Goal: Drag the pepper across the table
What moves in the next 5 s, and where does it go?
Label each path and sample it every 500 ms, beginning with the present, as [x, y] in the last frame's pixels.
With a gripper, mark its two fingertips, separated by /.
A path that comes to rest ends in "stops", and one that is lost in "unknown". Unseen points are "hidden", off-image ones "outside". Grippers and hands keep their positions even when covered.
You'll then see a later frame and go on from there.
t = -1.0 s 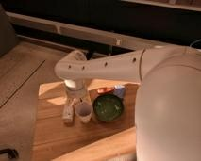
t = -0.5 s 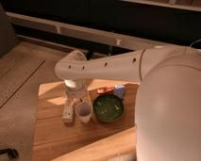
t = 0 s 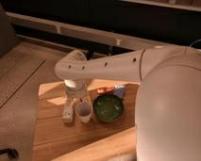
robot's right gripper: [70, 106]/[89, 104] [71, 99]/[90, 96] [84, 86]/[102, 85] [91, 84]/[109, 83] [107, 76]/[124, 80] [107, 75]/[123, 81] [101, 82]/[115, 88] [89, 81]/[103, 85] [88, 80]/[102, 84] [98, 80]/[112, 84] [97, 84]/[110, 90]

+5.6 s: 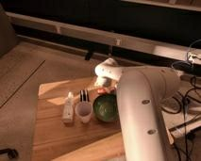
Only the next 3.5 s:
orange-red pepper: [105, 90] [104, 90] [102, 89] [97, 88] [90, 86] [82, 84] [75, 85] [71, 86]
robot's right gripper: [96, 86]/[108, 93] [99, 89]/[104, 92] [101, 89]/[102, 89] [98, 87]/[99, 88] [89, 84]/[90, 84] [80, 83]/[81, 83] [73, 83]/[74, 84] [66, 86]/[73, 87]

